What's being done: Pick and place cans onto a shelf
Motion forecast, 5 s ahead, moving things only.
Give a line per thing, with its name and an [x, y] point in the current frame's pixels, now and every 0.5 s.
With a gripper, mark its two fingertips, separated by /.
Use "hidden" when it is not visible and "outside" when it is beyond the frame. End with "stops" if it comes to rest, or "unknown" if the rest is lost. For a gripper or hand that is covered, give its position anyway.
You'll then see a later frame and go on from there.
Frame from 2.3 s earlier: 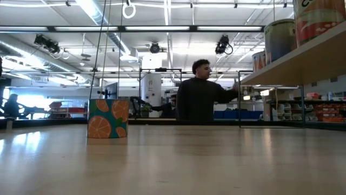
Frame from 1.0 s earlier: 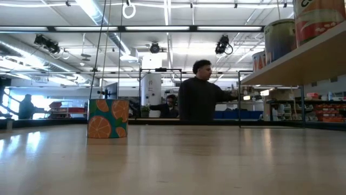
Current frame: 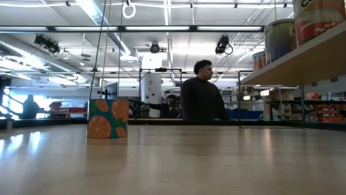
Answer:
teal can with orange-slice print: [108, 119] [108, 119] [108, 119] [108, 119] [108, 119] [108, 119] [108, 119] [108, 119] [110, 108] [123, 55] hidden
robot's right gripper: outside outside outside outside [104, 14]/[116, 42] [97, 47]/[112, 66] [98, 62]/[111, 76] [95, 94]/[110, 101] [93, 103]/[108, 107] [96, 69]/[107, 79] outside

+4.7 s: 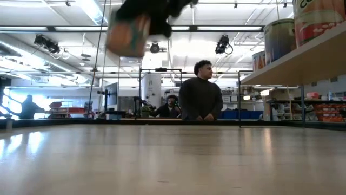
teal can with orange-slice print: [128, 34] hidden hidden hidden hidden hidden [342, 8] stops
robot's right gripper: [115, 15]/[123, 36] outside outside outside outside outside outside outside outside outside outside

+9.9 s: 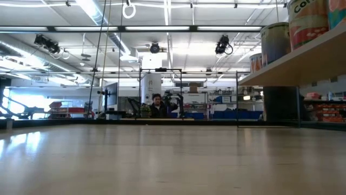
robot's right gripper: outside outside outside outside outside outside/[316, 8] outside/[319, 14] [297, 8]/[301, 24] [292, 16]/[301, 24] [300, 32]/[300, 32] [311, 28]/[311, 28]

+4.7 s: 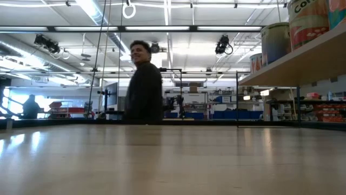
robot's right gripper: [304, 32]/[305, 32] [309, 29]/[309, 29] [303, 16]/[303, 16] [297, 17]/[297, 17] [308, 13]/[308, 13] [316, 20]/[316, 20] outside outside outside outside outside

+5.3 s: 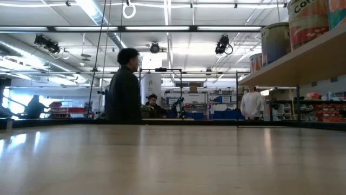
robot's right gripper: outside outside outside outside outside outside [282, 7]/[282, 7] outside outside outside outside

